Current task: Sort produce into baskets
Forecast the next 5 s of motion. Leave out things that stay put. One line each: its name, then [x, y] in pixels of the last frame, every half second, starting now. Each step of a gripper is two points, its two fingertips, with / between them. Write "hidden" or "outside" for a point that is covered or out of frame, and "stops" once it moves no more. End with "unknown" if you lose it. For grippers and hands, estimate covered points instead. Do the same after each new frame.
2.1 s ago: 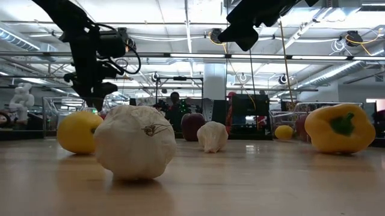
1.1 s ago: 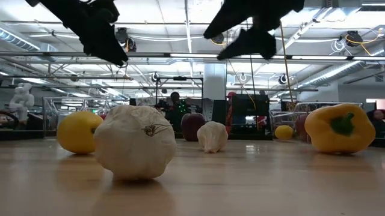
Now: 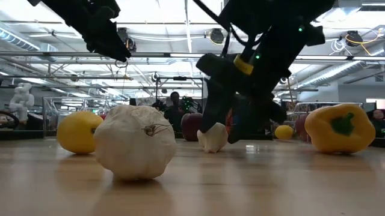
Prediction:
small garlic bulb: [212, 137] [219, 137] [219, 135] [208, 117] [181, 68] [155, 19] [125, 56] [111, 81] hidden hidden hidden
robot's left gripper: [126, 61]/[130, 57] [126, 61]/[130, 57] [126, 61]/[130, 57] [126, 61]/[130, 57] [112, 47]/[116, 40] [98, 32]/[101, 23] [97, 31]/[99, 22] [97, 31]/[99, 22] [98, 29]/[101, 20] [97, 31]/[99, 22] [111, 29]/[113, 18]
robot's right gripper: [202, 132]/[228, 143] [203, 143]/[222, 147] [210, 146]/[223, 148] [188, 121]/[201, 127] [146, 37]/[158, 42] [144, 16]/[154, 23] [116, 56]/[127, 61] [103, 77]/[115, 80] [98, 79]/[113, 85] [108, 70]/[123, 74] [190, 33]/[192, 36]

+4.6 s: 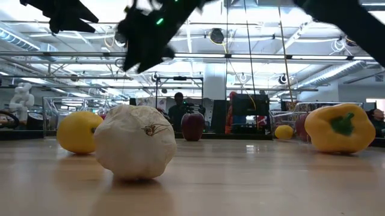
yellow lemon: [81, 133] [81, 133] [81, 133] [81, 133] [81, 133] [81, 133] [81, 133] [81, 133] [93, 128] [136, 22] hidden
robot's left gripper: [97, 32]/[99, 23] [117, 31]/[119, 21] [135, 26]/[131, 14] [130, 35]/[123, 22] [100, 44]/[71, 28] [81, 80]/[33, 70] [95, 116]/[38, 132] [101, 127]/[55, 147] [104, 126]/[75, 141] [144, 30]/[125, 31] outside
robot's right gripper: [124, 69]/[137, 70] [194, 24]/[193, 28] [246, 46]/[239, 43] [284, 78]/[282, 78] [276, 74]/[276, 76] [288, 74]/[286, 79] [287, 74]/[285, 78] [284, 73]/[282, 77] [249, 40]/[247, 50] [225, 1]/[221, 7] outside

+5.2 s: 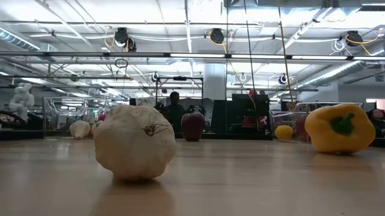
yellow lemon: hidden hidden hidden hidden [214, 1] [247, 28] [277, 66] [291, 99] [304, 132] [306, 132] [308, 133]
robot's left gripper: outside outside outside outside outside outside/[179, 7] outside/[187, 6] [186, 23]/[189, 29] [184, 24]/[188, 31] [172, 38]/[174, 27] [40, 20]/outside
robot's right gripper: outside outside outside outside outside [246, 21]/[257, 13] [278, 76]/[290, 69] [283, 102]/[298, 95] [273, 89]/[288, 82] [263, 47]/[271, 50] [249, 49]/[256, 51]

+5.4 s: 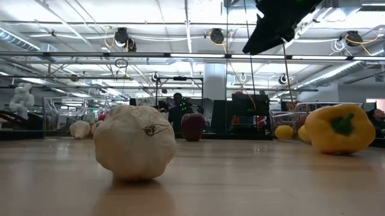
robot's right gripper: [244, 53]/[251, 55] [235, 63]/[242, 61] stops

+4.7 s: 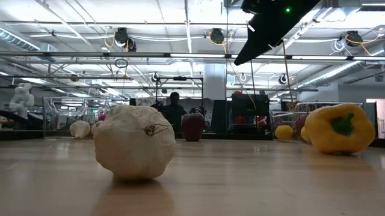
robot's right gripper: [235, 64]/[240, 63] [232, 57]/[235, 55] [244, 28]/[244, 32] outside/[252, 4] outside outside outside outside outside [252, 37]/[258, 29] [273, 79]/[280, 73]

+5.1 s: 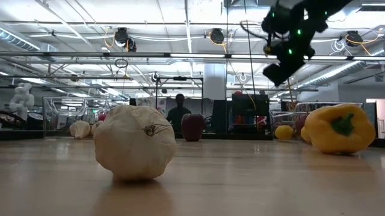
yellow lemon: hidden [293, 91] [293, 113] [289, 125] [287, 131] stops
robot's left gripper: outside [133, 3]/outside [138, 1]/outside outside [164, 8]/[161, 2] [186, 41]/[192, 40] [193, 68]/[205, 69] [189, 95]/[203, 97] [187, 106]/[198, 107] [186, 109]/[196, 111] [187, 111]/[197, 113]
robot's right gripper: [276, 85]/[284, 80] [290, 100]/[299, 95] [291, 105]/[303, 99] [284, 100]/[297, 94] [268, 62]/[278, 65] [269, 59]/[276, 64] [272, 56]/[277, 61] stops

